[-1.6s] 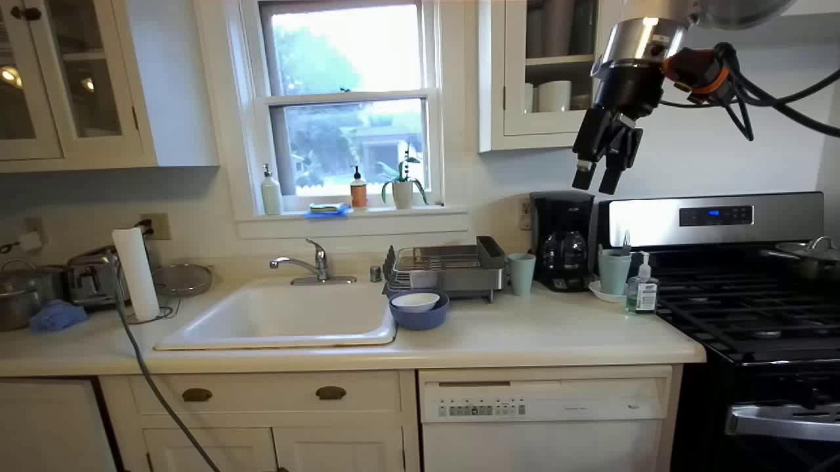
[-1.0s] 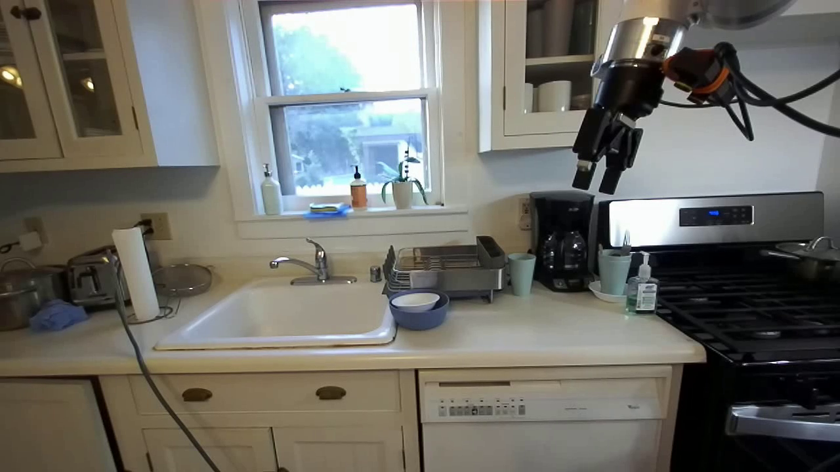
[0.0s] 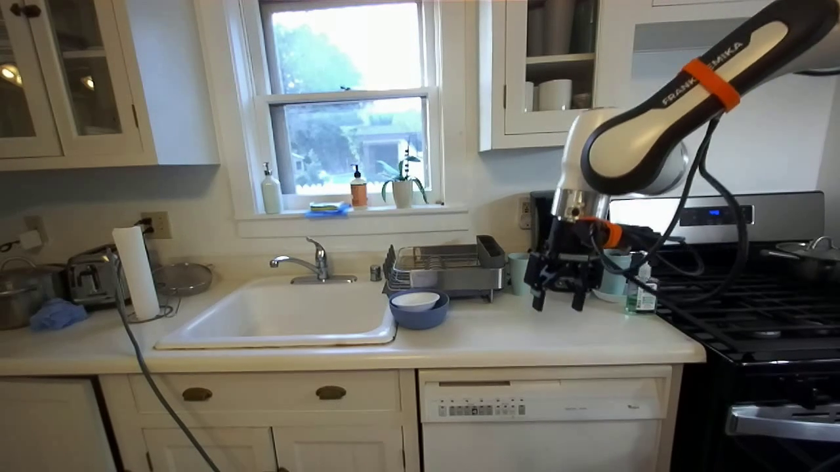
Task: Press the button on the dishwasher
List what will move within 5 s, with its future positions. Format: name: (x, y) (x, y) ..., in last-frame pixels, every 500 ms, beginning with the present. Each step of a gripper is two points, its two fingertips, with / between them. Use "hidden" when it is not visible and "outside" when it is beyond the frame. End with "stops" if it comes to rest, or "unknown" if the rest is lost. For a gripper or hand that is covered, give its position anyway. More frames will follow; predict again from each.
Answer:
gripper: (575, 308)/(538, 308) (563, 359)/(544, 359) (547, 401)/(547, 401) (546, 416)/(546, 416) (538, 420)/(537, 420) (527, 426)/(527, 426) (520, 425)/(520, 425) (521, 420)/(521, 420) stops

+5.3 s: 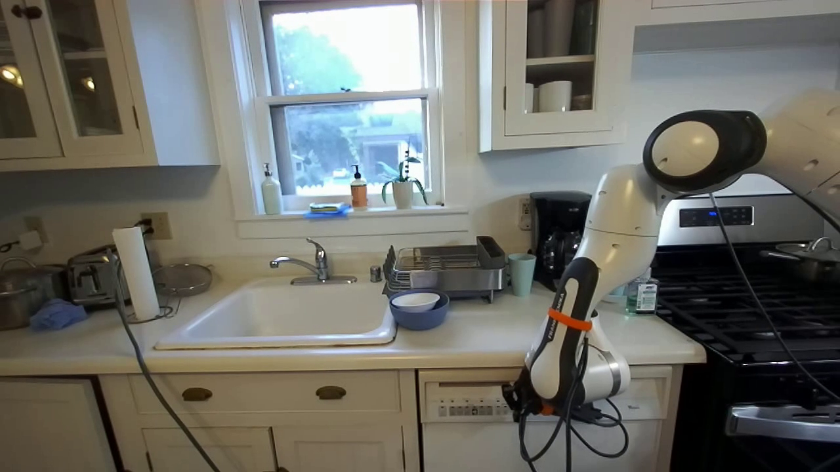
gripper: (514, 418)/(514, 418) (514, 416)/(514, 416) (511, 415)/(511, 415) (511, 414)/(510, 414) (513, 411)/(512, 411) (513, 409)/(513, 409) (515, 420)/(515, 420) (531, 409)/(531, 409) (571, 402)/(571, 402) (569, 338)/(568, 338) (605, 276)/(583, 276)

